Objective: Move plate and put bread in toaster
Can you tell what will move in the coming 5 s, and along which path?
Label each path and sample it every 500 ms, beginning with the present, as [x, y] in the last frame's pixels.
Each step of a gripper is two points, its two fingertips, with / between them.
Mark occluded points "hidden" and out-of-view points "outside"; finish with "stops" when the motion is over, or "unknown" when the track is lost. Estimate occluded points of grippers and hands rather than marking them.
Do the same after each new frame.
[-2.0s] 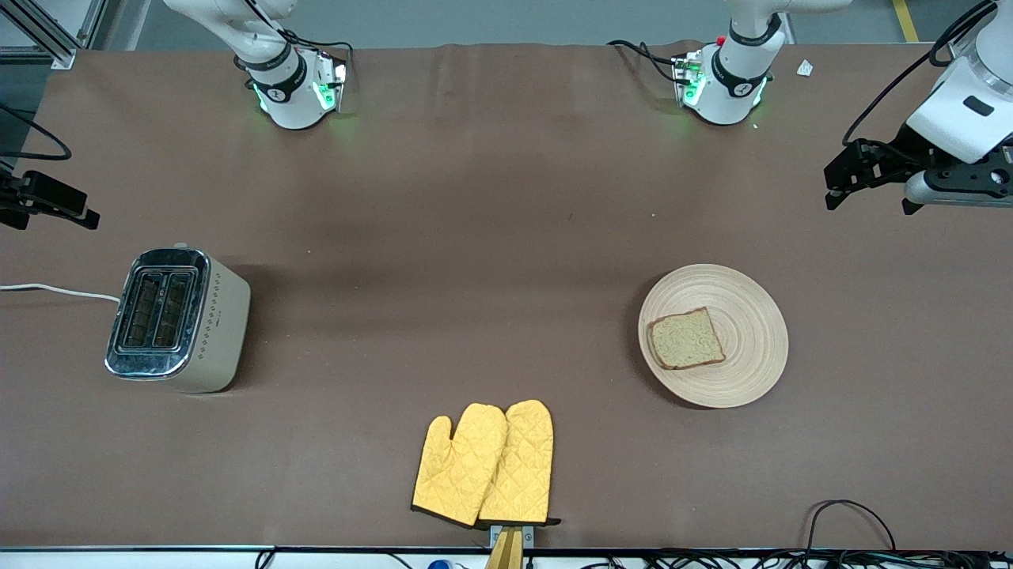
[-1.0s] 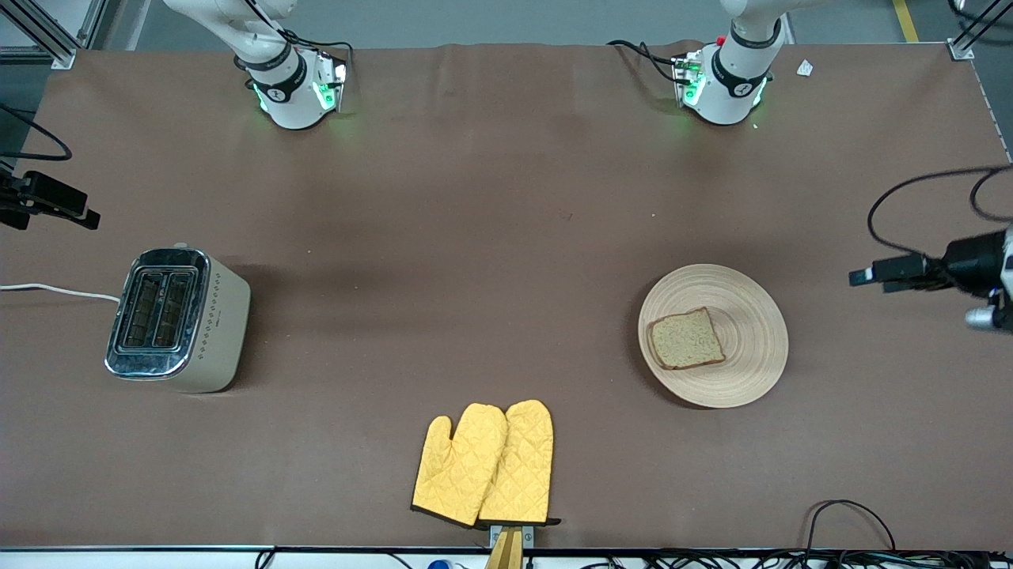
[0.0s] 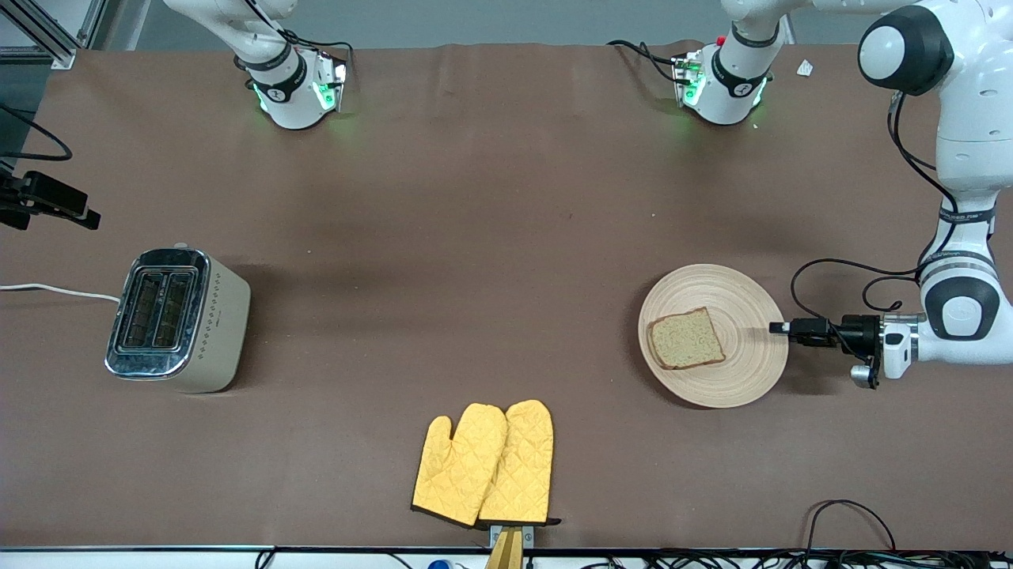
round wooden plate: [712, 335] [708, 335] [641, 345] [465, 345] [380, 308] stops
slice of bread: [685, 338] [681, 340] [612, 348] [437, 351] [358, 313] stops
robot's left gripper: [770, 329]/[777, 336] [769, 334]/[770, 335] [713, 346]/[714, 347] [528, 340]/[530, 341] [435, 298]/[437, 299] [436, 311]/[452, 313] [515, 342]/[538, 346] [623, 353]/[650, 366] [709, 354]/[753, 380] [801, 285]/[866, 313] [828, 213]/[902, 224]
robot's right gripper: [32, 223]/[96, 223] [32, 223]/[96, 223] [32, 223]/[96, 223] [34, 225]/[97, 224] [86, 274]/[141, 274] [225, 315]/[270, 314] [282, 324]/[324, 322] [300, 323]/[320, 322] [311, 321]/[331, 319] [318, 321]/[336, 319] [321, 321]/[335, 320]

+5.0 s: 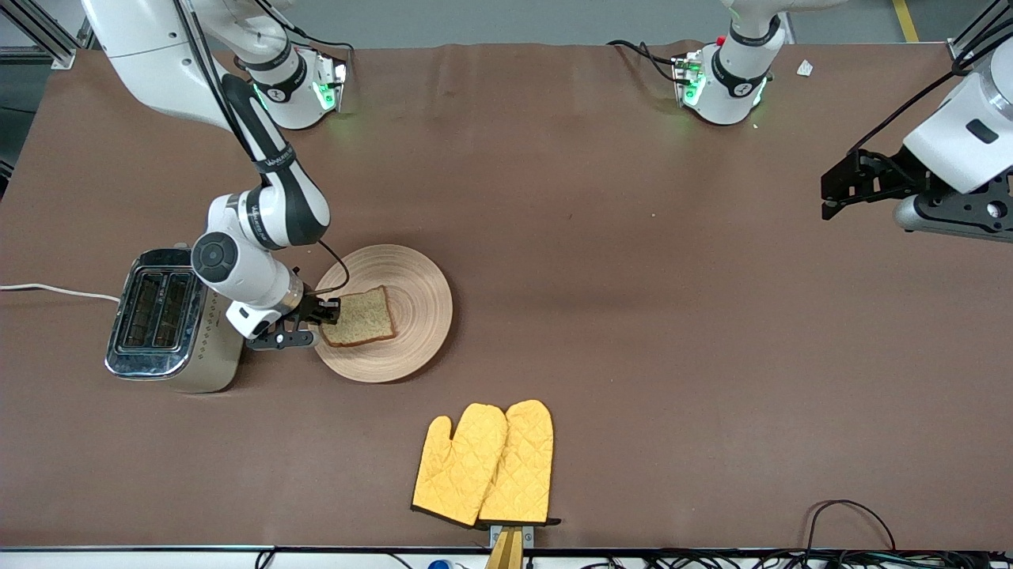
slice of bread: [356, 316] [327, 315] [219, 304] [122, 309] [159, 311] hidden hidden hidden hidden hidden hidden
robot's left gripper: [828, 213]/[903, 224] [842, 212]/[910, 218] [826, 192]/[892, 191] [830, 201]/[896, 200] stops
robot's right gripper: [322, 321]/[335, 320] [318, 318]/[320, 318] [180, 300]/[183, 300] [65, 297]/[69, 298] [120, 291]/[122, 292] [101, 295]/[104, 295] [96, 295]/[99, 296] [127, 285]/[130, 285] [138, 295]/[140, 296] [140, 303]/[143, 304] [158, 298]/[162, 299]

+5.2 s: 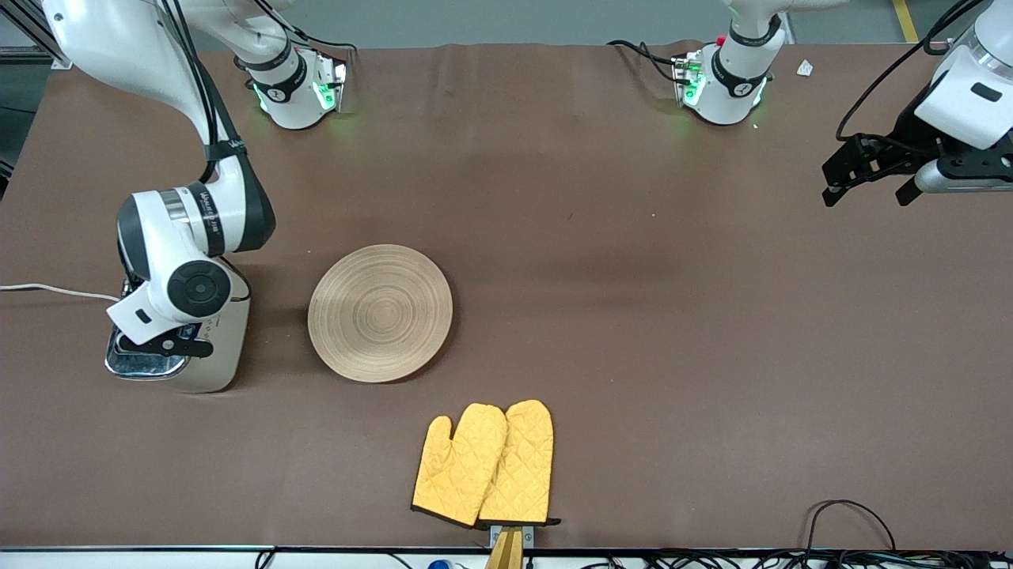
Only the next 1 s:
robot's right gripper: [156, 295]/[174, 298] [118, 290]/[176, 306] [13, 221]/[67, 243]

